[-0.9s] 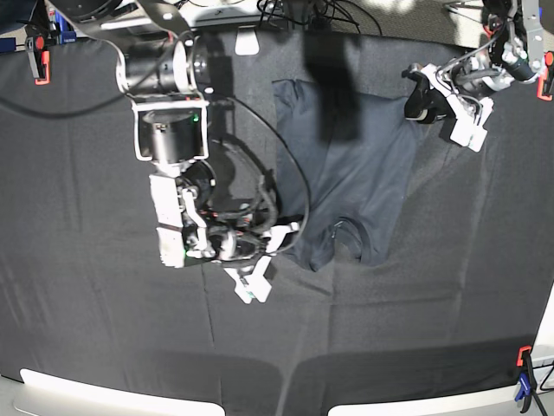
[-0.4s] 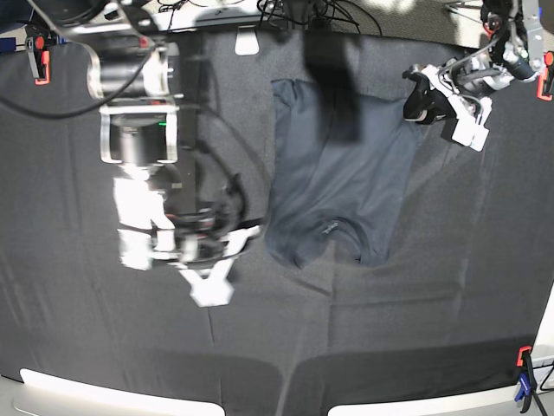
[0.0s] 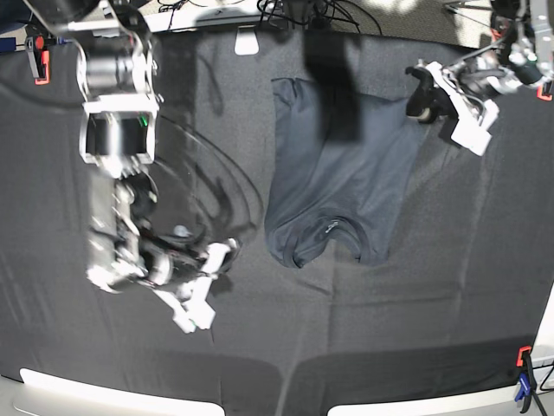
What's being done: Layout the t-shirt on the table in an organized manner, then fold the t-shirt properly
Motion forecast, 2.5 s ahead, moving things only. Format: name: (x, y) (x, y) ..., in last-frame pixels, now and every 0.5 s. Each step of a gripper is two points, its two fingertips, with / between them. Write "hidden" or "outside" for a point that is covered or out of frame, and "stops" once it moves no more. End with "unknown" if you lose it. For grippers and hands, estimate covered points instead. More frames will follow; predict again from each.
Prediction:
robot's left gripper: (422, 127)/(414, 123) (485, 138)/(485, 138) (478, 29)/(478, 29) outside outside outside
robot's right gripper: (226, 269)/(226, 269) (157, 186)/(157, 186) (150, 48)/(149, 48) outside outside outside

